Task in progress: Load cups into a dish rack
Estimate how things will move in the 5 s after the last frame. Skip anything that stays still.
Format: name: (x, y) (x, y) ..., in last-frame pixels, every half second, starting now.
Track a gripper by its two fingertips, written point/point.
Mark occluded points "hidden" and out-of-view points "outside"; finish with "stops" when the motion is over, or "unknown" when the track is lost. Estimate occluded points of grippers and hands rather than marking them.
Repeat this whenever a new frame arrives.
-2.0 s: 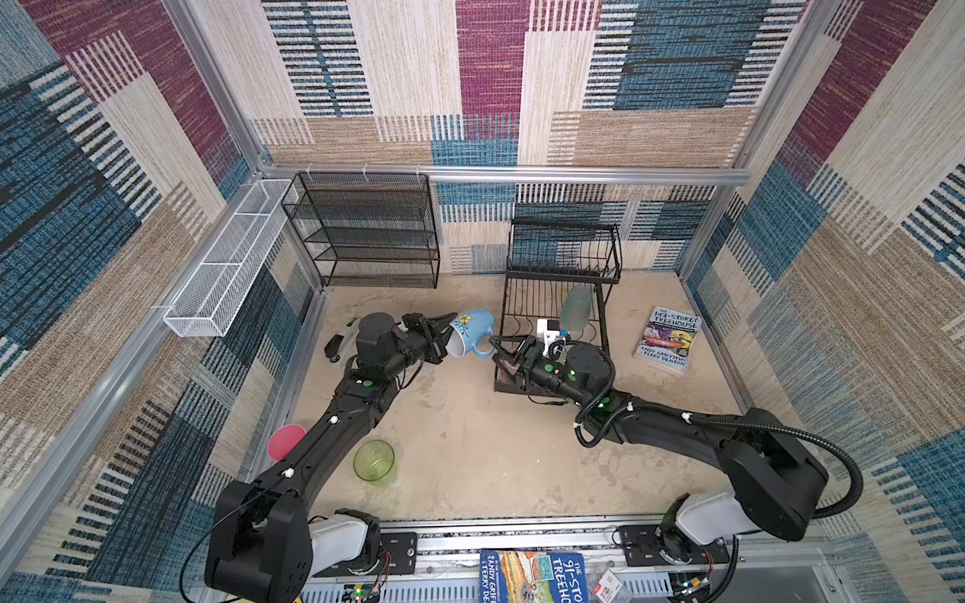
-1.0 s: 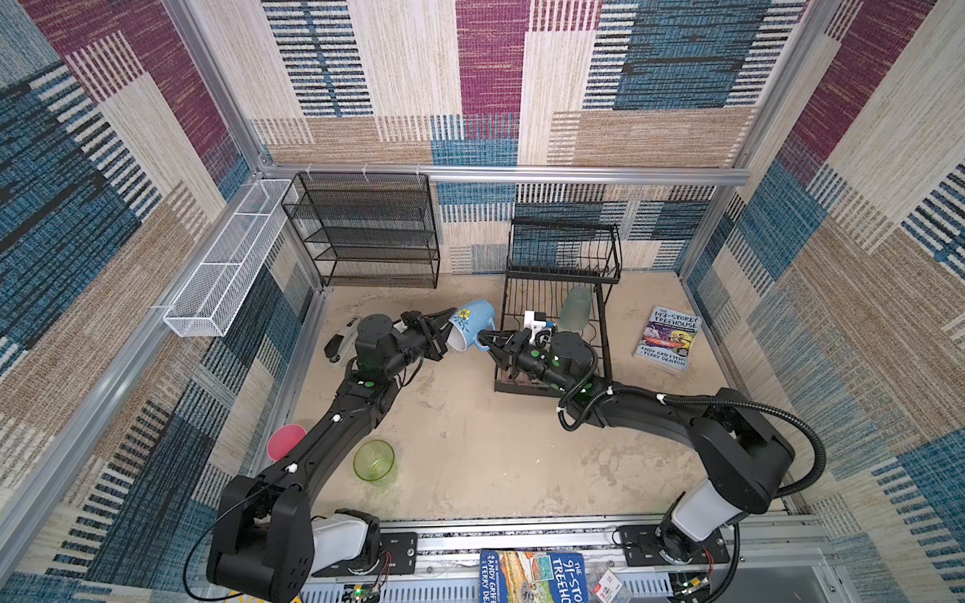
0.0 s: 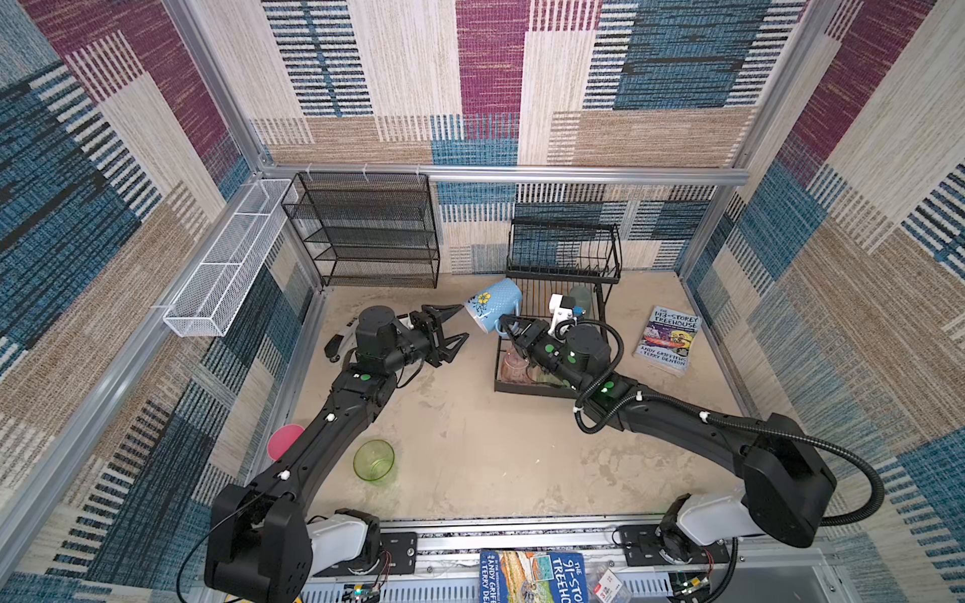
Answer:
blue mug: (495, 305) (541, 305) (581, 316) (601, 329) (599, 332) (590, 333) stops
robot's left gripper: (467, 333)/(462, 306) (457, 350)/(464, 315) (429, 344)/(454, 321) (403, 343)/(439, 334) stops
robot's right gripper: (502, 317)/(503, 320) (541, 315)/(545, 317) (582, 335)/(588, 338) (602, 343)/(608, 346) (596, 346)/(602, 347) (586, 347)/(592, 348) stops

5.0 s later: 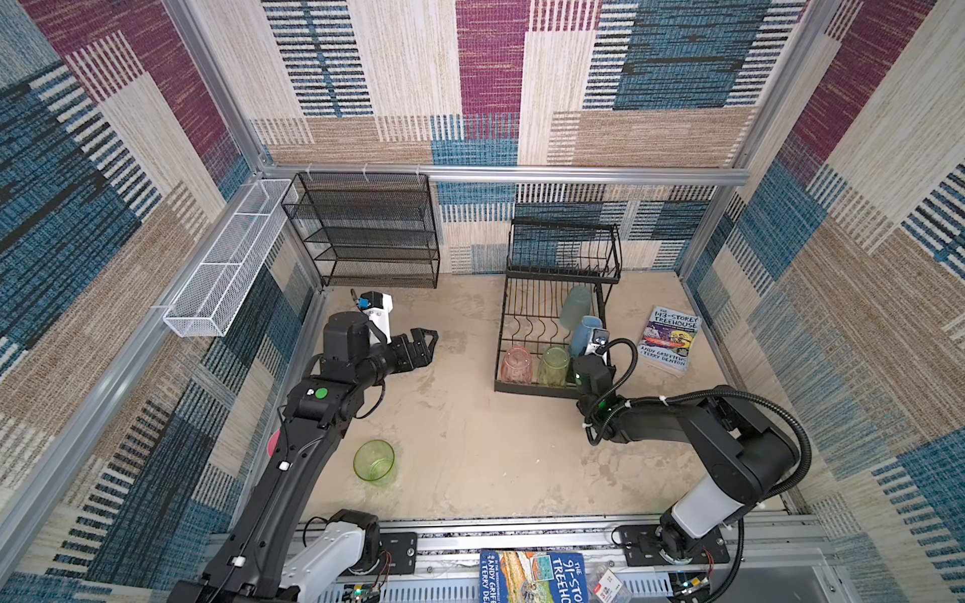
robot's left gripper: (402, 341)/(436, 335) (401, 341)/(435, 335) (401, 342)/(436, 335) (401, 343)/(437, 335) (399, 347)/(434, 338) (373, 380)/(410, 366) (375, 426)/(405, 406) (375, 455)/(400, 433) (374, 455)/(395, 437) (380, 453)/(396, 439) (384, 450)/(392, 443)
robot's right gripper: (585, 349)/(592, 351) (584, 351)/(598, 354) (578, 347)/(605, 353) (578, 346)/(608, 353) (579, 356)/(610, 362) (565, 371)/(595, 371) (554, 371)/(581, 366) stops

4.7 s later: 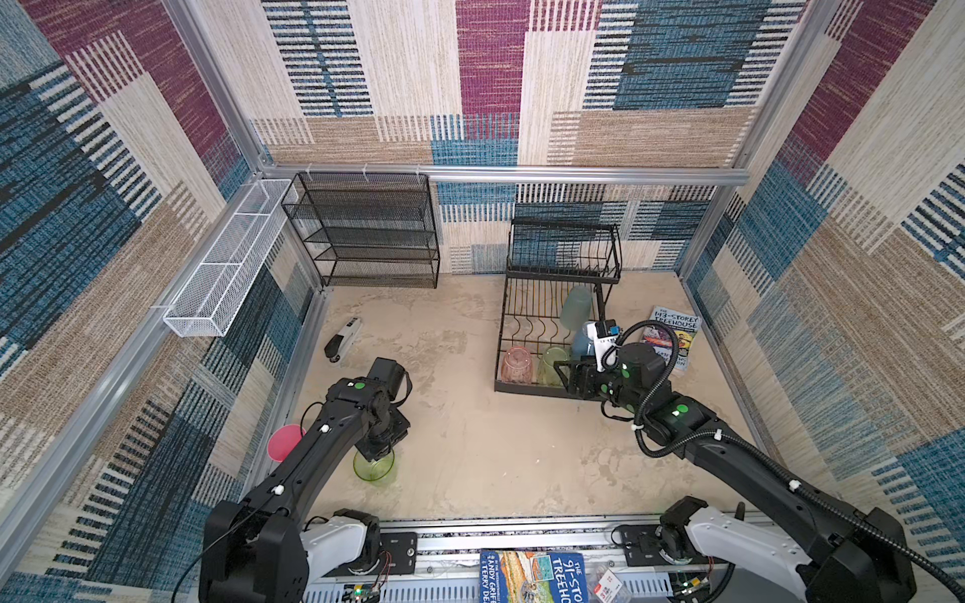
translucent green cup: (375, 461) (386, 446) (396, 431) (411, 410) (443, 368) (466, 344) (494, 321) (510, 317) (515, 313) stops
robot's left gripper: (383, 451)/(396, 440) (385, 449)/(389, 446) (388, 435)/(390, 433) (418, 396)/(420, 394) (442, 354)/(443, 352) (458, 332)/(458, 330) (481, 311)/(481, 309) (499, 308)/(498, 307) (502, 304)/(502, 303) stops
robot's right gripper: (554, 365)/(580, 360) (554, 365)/(579, 360) (551, 365)/(576, 360) (544, 362)/(568, 360) (533, 354)/(553, 357) (526, 333)/(540, 342) (520, 311)/(528, 328) (518, 294)/(523, 316) (518, 291)/(523, 313) (515, 288)/(523, 310) (519, 287)/(526, 303)

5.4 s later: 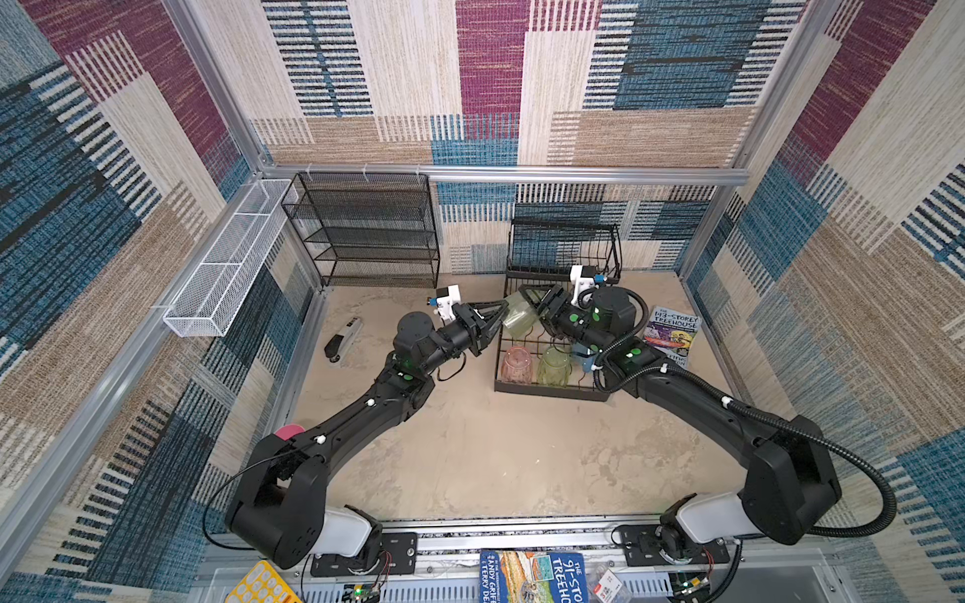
robot's left gripper: (508, 309)/(507, 302) (507, 302)/(507, 301) (507, 304)/(507, 303) (507, 303)/(507, 301) (508, 303)/(508, 301) (509, 316)/(509, 299) (483, 328)/(498, 306) (431, 320)/(464, 307) (410, 324)/(449, 317) (403, 331)/(441, 324) (401, 331)/(438, 323)
robot's right gripper: (522, 288)/(531, 303) (521, 283)/(531, 298) (511, 291)/(525, 309) (513, 290)/(520, 310) (514, 288)/(520, 304) (522, 280)/(534, 294) (547, 287)/(572, 292) (539, 301)/(566, 298) (520, 304)/(547, 298) (511, 304)/(536, 297) (510, 303)/(535, 296)

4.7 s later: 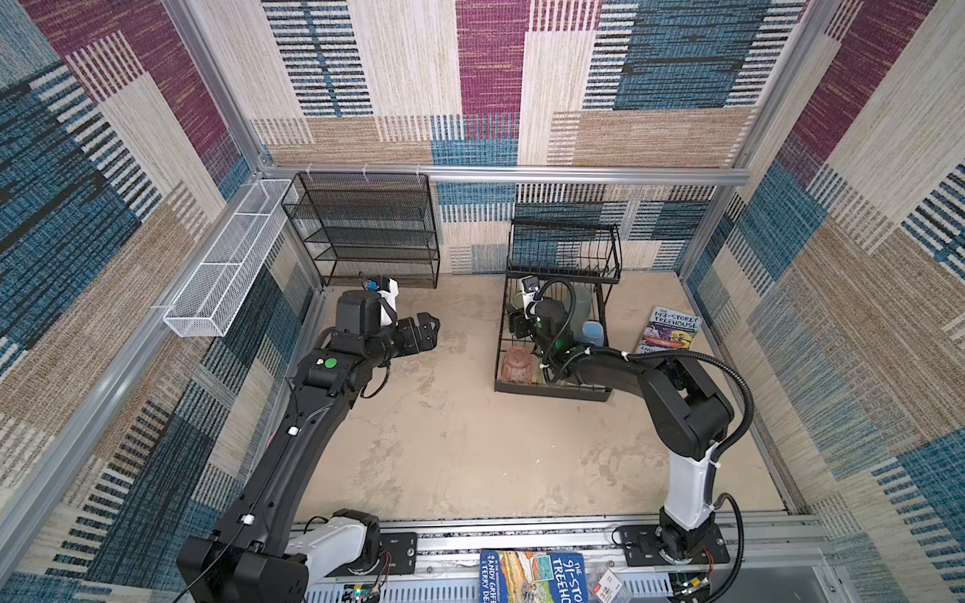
robot's left gripper: (401, 331)/(439, 323) (401, 330)/(437, 321) (402, 330)/(436, 320) (403, 329)/(436, 318) (401, 329)/(433, 317) (398, 329)/(431, 316) (395, 331)/(429, 317) (394, 332)/(427, 317) (389, 337)/(423, 322) (367, 353)/(404, 336) (317, 400)/(356, 380)
robot's right gripper: (508, 304)/(533, 297) (511, 304)/(536, 297) (512, 305)/(536, 298) (511, 308)/(535, 302) (511, 309)/(536, 302) (508, 307)/(541, 299) (510, 304)/(544, 295) (513, 311)/(547, 300) (523, 311)/(558, 299) (516, 337)/(552, 316) (513, 382)/(542, 355)

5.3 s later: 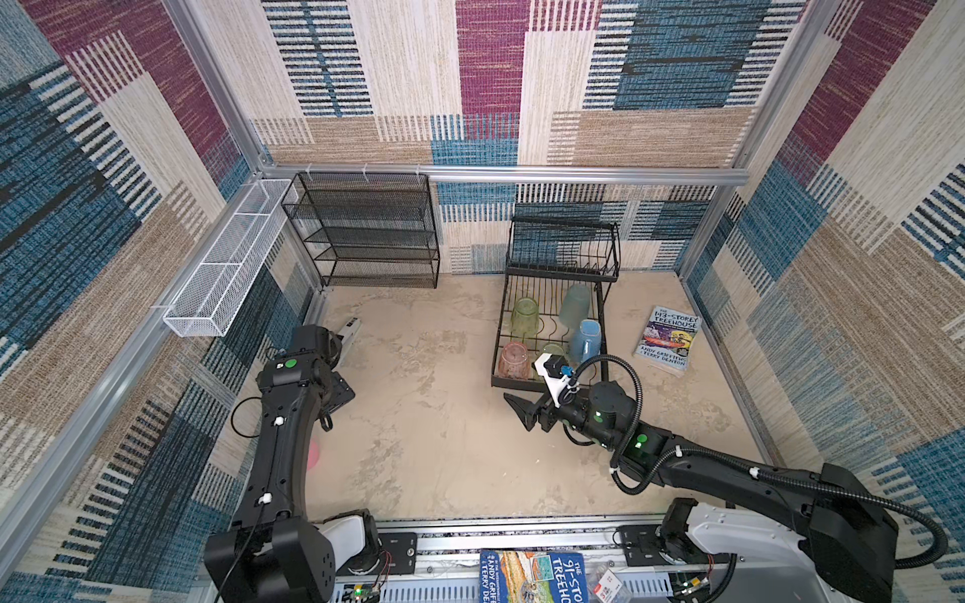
opaque pink cup: (300, 448) (300, 448) (300, 448) (300, 448) (298, 447) (296, 445) (328, 426) (382, 375) (425, 315) (450, 270) (443, 268)
robot's left gripper: (300, 424)/(336, 400) (294, 435)/(325, 410) (296, 436)/(322, 414) (298, 436)/(318, 420) (301, 438)/(312, 429) (306, 433)/(309, 431) (335, 413)/(337, 411) (392, 360)/(394, 359) (427, 305)/(428, 304) (440, 261)/(441, 260) (429, 264)/(429, 264)
robot's right gripper: (505, 395)/(532, 366) (482, 430)/(502, 392) (470, 458)/(484, 414) (471, 458)/(486, 414) (471, 456)/(487, 413) (471, 455)/(488, 412) (472, 451)/(490, 409) (468, 436)/(489, 397) (462, 360)/(493, 339) (490, 283)/(514, 293) (486, 259)/(494, 276)

